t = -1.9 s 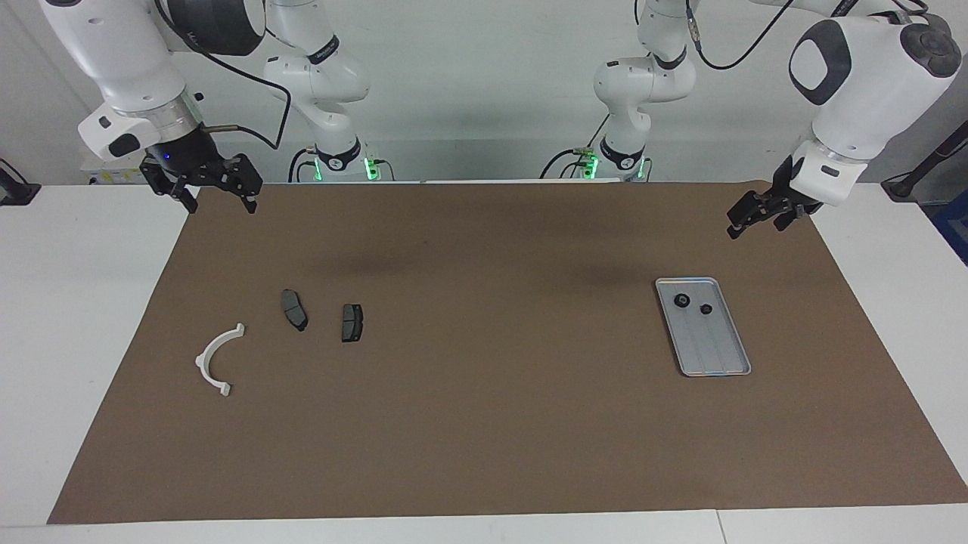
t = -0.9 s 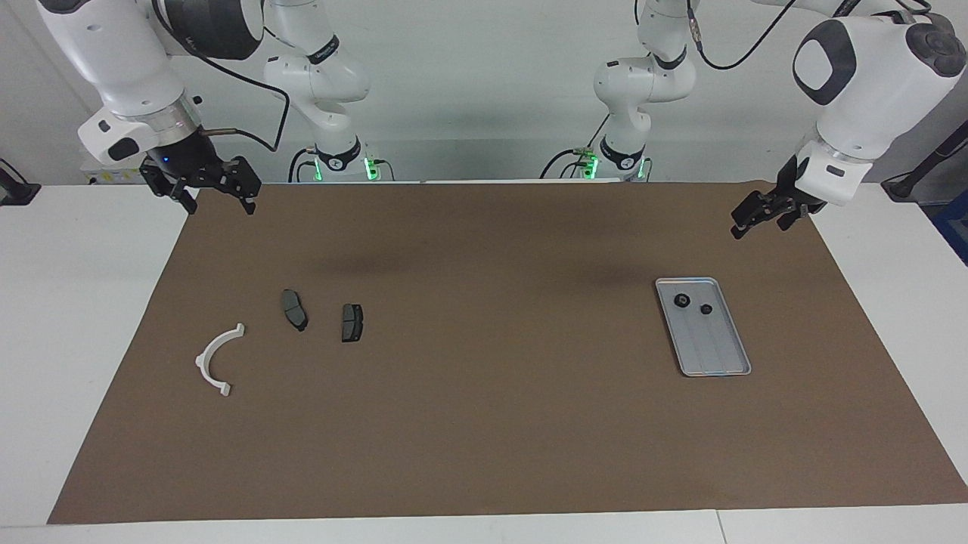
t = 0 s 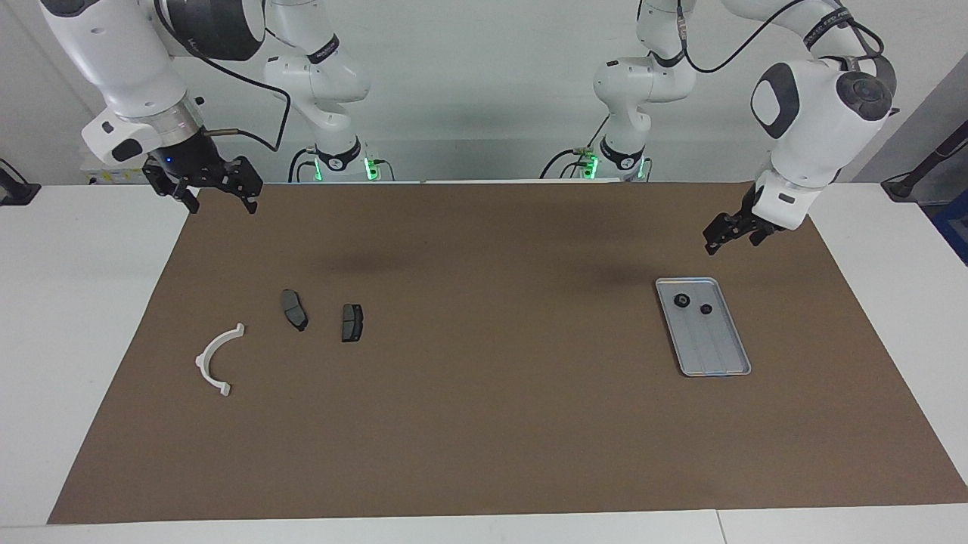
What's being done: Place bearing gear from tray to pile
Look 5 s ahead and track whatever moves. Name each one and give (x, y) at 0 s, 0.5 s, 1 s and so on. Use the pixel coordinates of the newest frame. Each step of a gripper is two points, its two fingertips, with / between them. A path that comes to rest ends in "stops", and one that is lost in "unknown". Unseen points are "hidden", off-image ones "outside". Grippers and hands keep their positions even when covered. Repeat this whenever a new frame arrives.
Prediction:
larger black bearing gear: (682, 301) (682, 301) (682, 301) (682, 301) (682, 301) (682, 301) (679, 301) (676, 303) (609, 307) (531, 310) (505, 321)
robot's left gripper: (711, 253)/(751, 243) (683, 281)/(715, 270) (676, 298)/(696, 289) (673, 302)/(692, 292) (672, 303)/(691, 294) (672, 305)/(691, 295) (675, 304)/(687, 298) (679, 306)/(690, 300) (617, 311)/(627, 303) (527, 316)/(537, 307) (505, 325)/(515, 317)
robot's right gripper: (197, 209)/(250, 210) (197, 209)/(251, 210) (197, 210)/(251, 210) (197, 213)/(251, 213) (188, 213)/(242, 214) (189, 214)/(243, 214) (188, 217)/(242, 217) (189, 217)/(243, 218) (187, 218)/(242, 218) (188, 234)/(241, 234) (197, 270)/(249, 269)

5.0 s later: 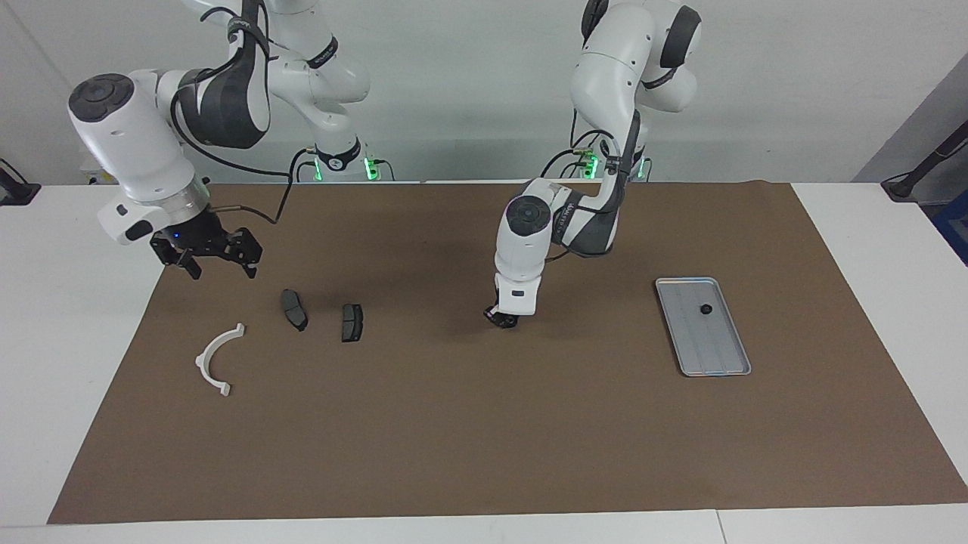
robot's left gripper: (504, 326)/(515, 317) (505, 329)/(517, 318) (571, 320)/(599, 294) (646, 296)/(679, 277) (672, 301)/(704, 286) (694, 303)/(722, 293) (702, 309)/(719, 303) (702, 313)/(720, 307) stops
robot's right gripper: (198, 272)/(249, 272) (199, 282)/(250, 280) (240, 317)/(290, 315) (388, 322)/(434, 322) (462, 311)/(503, 313) (479, 309)/(520, 312) (481, 315)/(521, 317) (483, 320)/(523, 323) (490, 326)/(530, 328) stops

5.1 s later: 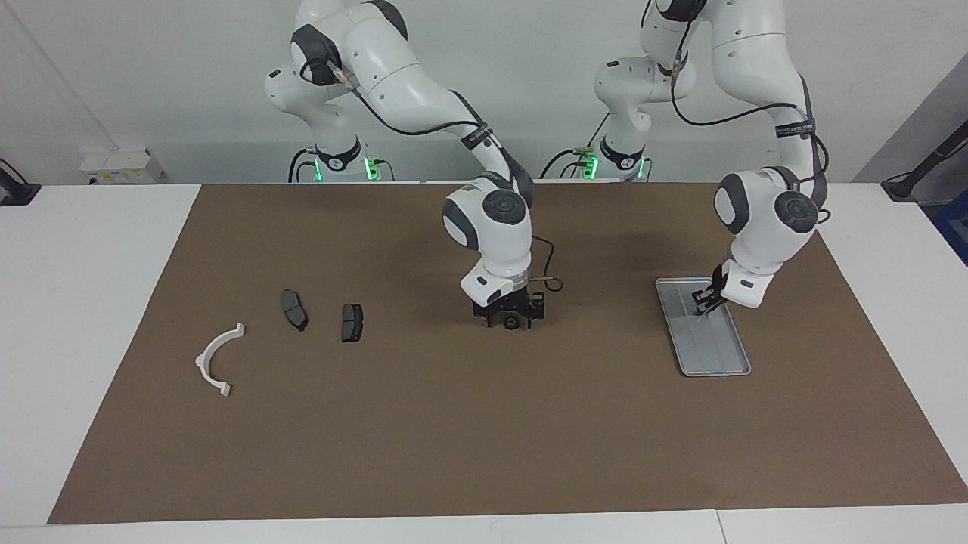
larger black bearing gear: (511, 322) (511, 322) (498, 328) (423, 355) (306, 372) (266, 371) (271, 365) (275, 360) hidden hidden (275, 360)
smaller black bearing gear: (703, 308) (686, 310) (648, 310) (565, 313) (504, 327) (480, 342) (472, 339) (468, 337) (472, 338) stops
robot's left gripper: (703, 311)/(712, 308) (679, 313)/(687, 308) (641, 317)/(648, 311) (572, 317)/(579, 311) (505, 335)/(512, 328) (487, 348)/(494, 341) (477, 344)/(483, 337) (474, 343)/(480, 337) (470, 349)/(489, 328) (523, 348)/(544, 315) (663, 305)/(688, 276)
robot's right gripper: (491, 326)/(527, 327) (504, 327)/(519, 328) (498, 333)/(513, 334) (421, 362)/(438, 360) (285, 380)/(304, 376) (251, 376)/(269, 372) (267, 368)/(283, 363) (265, 367)/(308, 356) (303, 369)/(348, 360) (305, 369)/(349, 361) (374, 353)/(417, 349)

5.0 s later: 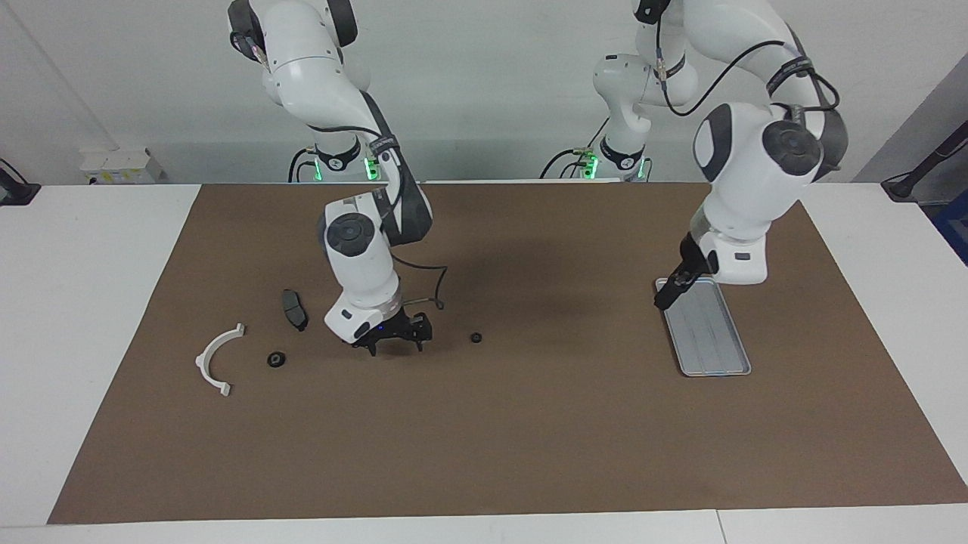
smaller black bearing gear: (476, 337) (476, 337) (476, 337) (476, 337) (476, 337) (475, 337) (467, 340) (447, 349) (345, 373) (309, 374) (309, 363)
robot's left gripper: (655, 310)/(681, 280) (715, 264)/(746, 242) (749, 237)/(783, 222) (748, 237)/(783, 223) (748, 229)/(786, 216) (732, 230)/(773, 218) (733, 230)/(775, 219) (730, 230)/(772, 219) stops
robot's right gripper: (369, 355)/(412, 351) (428, 332)/(469, 332) (450, 325)/(490, 326) (449, 332)/(490, 333) (451, 335)/(488, 337) (459, 340)/(483, 341) (467, 341)/(478, 342) (434, 355)/(446, 354) (336, 378)/(348, 375) (308, 376)/(320, 373) (303, 366)/(315, 363)

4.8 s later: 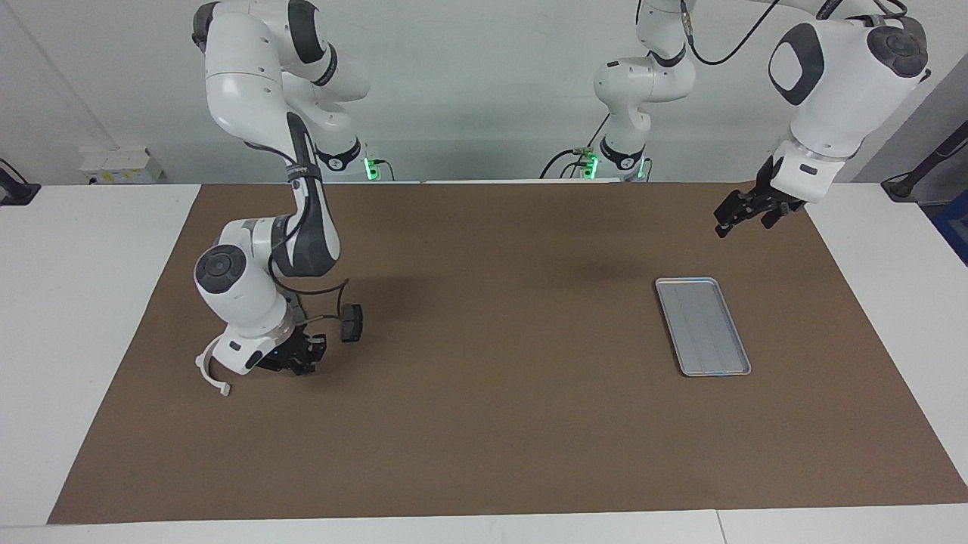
smaller black bearing gear: (304, 369) (313, 358) stops
robot's right gripper: (299, 372)/(310, 370) (308, 361)/(319, 358) (310, 358)/(321, 355) (301, 358)/(336, 350) (284, 346)/(331, 337) (240, 265)/(296, 257) (219, 228)/(276, 222) (218, 227)/(274, 221) (217, 226)/(273, 221) stops

